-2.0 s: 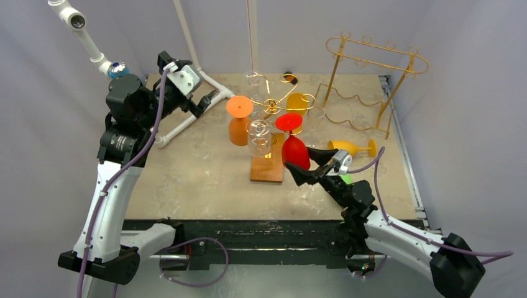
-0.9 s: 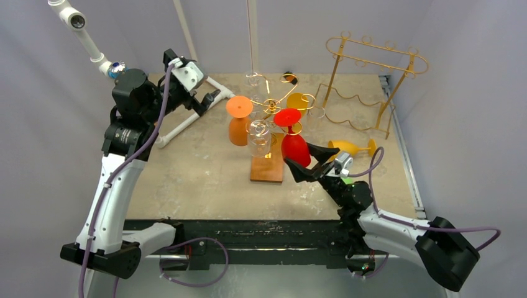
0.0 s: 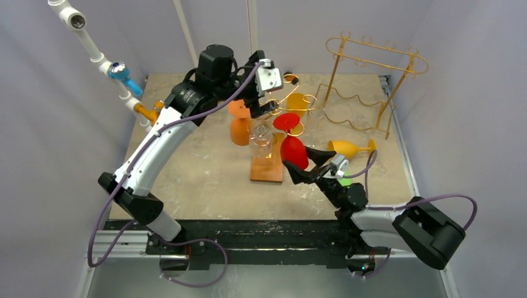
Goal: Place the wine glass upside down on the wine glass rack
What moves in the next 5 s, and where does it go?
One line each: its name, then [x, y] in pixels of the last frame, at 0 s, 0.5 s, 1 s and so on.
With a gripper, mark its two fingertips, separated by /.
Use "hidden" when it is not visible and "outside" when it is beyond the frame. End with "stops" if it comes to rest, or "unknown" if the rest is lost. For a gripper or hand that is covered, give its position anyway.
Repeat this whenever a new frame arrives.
robot's left gripper: [272, 73]/[279, 105] [278, 80]/[282, 111] [279, 81]/[282, 112] [279, 81]/[282, 110] [283, 81]/[284, 110] [285, 83]/[286, 113] [286, 80]/[288, 111] [287, 87]/[288, 117] [289, 90]/[288, 120] stops
robot's right gripper: [285, 159]/[300, 146] [288, 159]/[303, 146] [288, 160]/[303, 146] [291, 158]/[306, 145] [291, 158]/[306, 145] [288, 156]/[303, 144] [287, 155]/[302, 142] [284, 155]/[299, 142] [285, 155]/[302, 141] [285, 151]/[301, 138] [283, 147]/[300, 134]

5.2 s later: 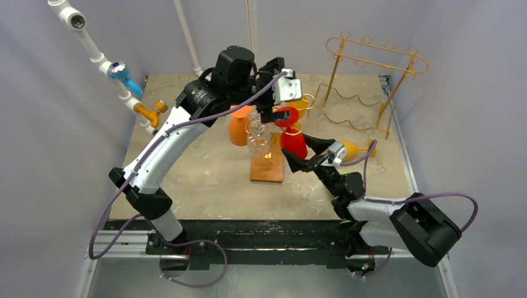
robot's left gripper: [286, 79]/[290, 111] [279, 72]/[287, 103] [279, 77]/[285, 108] [282, 83]/[286, 114] [283, 85]/[286, 116] [281, 85]/[284, 114] [280, 85]/[284, 111] [278, 76]/[284, 103] [271, 74]/[279, 94] [272, 92]/[278, 107] [272, 94]/[277, 106]
robot's right gripper: [283, 147]/[300, 134] [284, 149]/[300, 136] [285, 153]/[300, 138] [288, 156]/[303, 141] [292, 154]/[308, 141] [291, 153]/[309, 140] [310, 154]/[329, 137] [320, 107]/[345, 97] [305, 63]/[331, 60] [301, 78]/[318, 76] [296, 99]/[307, 97]

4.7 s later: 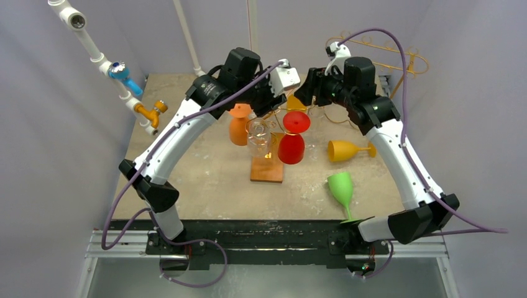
red wine glass: [293, 137] [290, 138] [287, 139] [282, 141] [273, 142] [264, 143] [260, 143] stops
gold glass rack with wooden base: [270, 132] [269, 132] [268, 132] [265, 133] [261, 133] stops
orange wine glass: [240, 123] [240, 120] [240, 118] [239, 114] [238, 109] [239, 106] stops
clear wine glass: [259, 138] [256, 137] [252, 135] [248, 133] [239, 129] [232, 125] stops
robot's left gripper: [272, 94]/[277, 107] [273, 96]/[277, 106] [273, 97]/[276, 106] [270, 96]/[273, 105] [264, 96]/[267, 104] [263, 94]/[266, 103] [263, 89]/[266, 98] [259, 77]/[264, 88] [256, 69]/[266, 89] [256, 84]/[262, 97] [258, 86]/[264, 99]
robot's right gripper: [296, 93]/[311, 90] [296, 100]/[306, 99] [296, 102]/[305, 101] [294, 106]/[302, 105] [286, 111]/[293, 110] [281, 114]/[287, 114] [276, 117]/[296, 115] [283, 101]/[299, 99] [307, 91]/[320, 92] [300, 87]/[311, 87] [295, 84]/[300, 85]

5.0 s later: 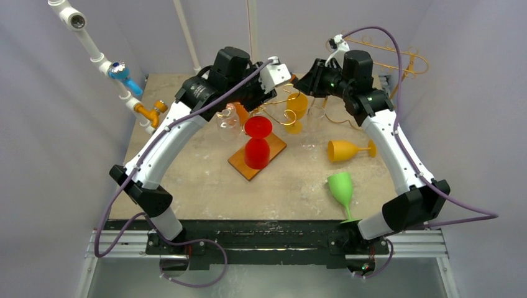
red wine glass: [258, 143] [258, 143] [247, 142] [241, 141] [237, 142] [236, 145] stops
clear champagne flute: [313, 127] [313, 127] [313, 127] [313, 127] [313, 127] [313, 127] [313, 127] [313, 127] [313, 127] [313, 125] [324, 108]
clear wine glass: [229, 123] [229, 123] [224, 117] [222, 112] stops
robot's left gripper: [258, 86]/[264, 99] [259, 91]/[264, 102] [258, 92]/[263, 103] [256, 92]/[260, 102] [255, 91]/[260, 104] [255, 93]/[260, 106] [254, 94]/[260, 108] [252, 86]/[260, 103] [251, 71]/[264, 95] [248, 67]/[263, 93] [243, 62]/[262, 93]
robot's right gripper: [295, 84]/[300, 85] [297, 88]/[298, 88] [298, 97]/[300, 97] [296, 101]/[297, 101] [294, 107]/[297, 107] [293, 107]/[311, 107] [306, 92]/[325, 94] [314, 91]/[334, 94] [317, 103]/[334, 105] [320, 114]/[329, 114] [329, 115]/[332, 115]

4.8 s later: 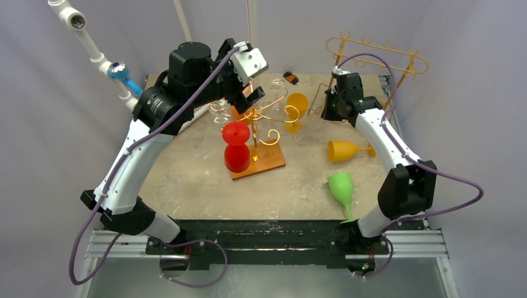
clear champagne flute: [314, 123] [336, 92] [322, 84] [314, 81] [308, 83] [293, 86] [280, 94] [272, 102] [272, 103] [276, 104] [284, 126]
robot's left gripper: [244, 63]/[261, 92] [248, 67]/[266, 97] [268, 73]/[284, 100] [275, 70]/[282, 80] [276, 69]/[278, 71] [255, 51]/[257, 55] [250, 50]/[252, 55] [251, 59]/[252, 63] [251, 52]/[252, 56] [245, 44]/[253, 65] [224, 50]/[243, 91]
robot's right gripper: [324, 116]/[326, 116] [353, 88]/[356, 88] [358, 75]/[361, 74] [342, 76]/[345, 75] [333, 84]/[338, 81] [318, 107]/[333, 97] [326, 107]/[349, 97] [304, 98]/[318, 82] [269, 126]/[278, 107] [277, 124]/[284, 112] [287, 137]/[297, 127]

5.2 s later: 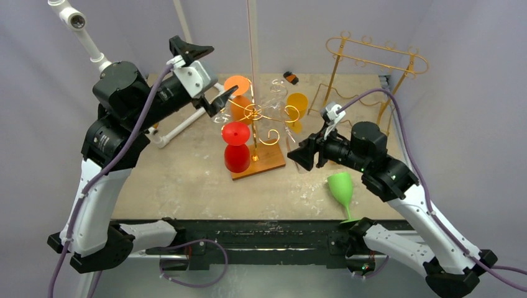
clear champagne flute: [287, 137] [285, 137] [282, 137] [276, 138] [270, 141] [272, 144] [274, 147] stops
robot's left gripper: [213, 48]/[237, 85] [213, 61]/[238, 89] [214, 59]/[240, 85] [220, 60]/[243, 86] [211, 67]/[236, 93] stops
robot's right gripper: [289, 152]/[300, 143] [287, 154]/[297, 145] [281, 155]/[290, 144] [276, 154]/[284, 143] [271, 158]/[279, 146] [270, 163]/[277, 150] [273, 166]/[280, 153] [276, 164]/[284, 151] [273, 165]/[281, 153] [272, 169]/[284, 151] [282, 150]/[297, 136]

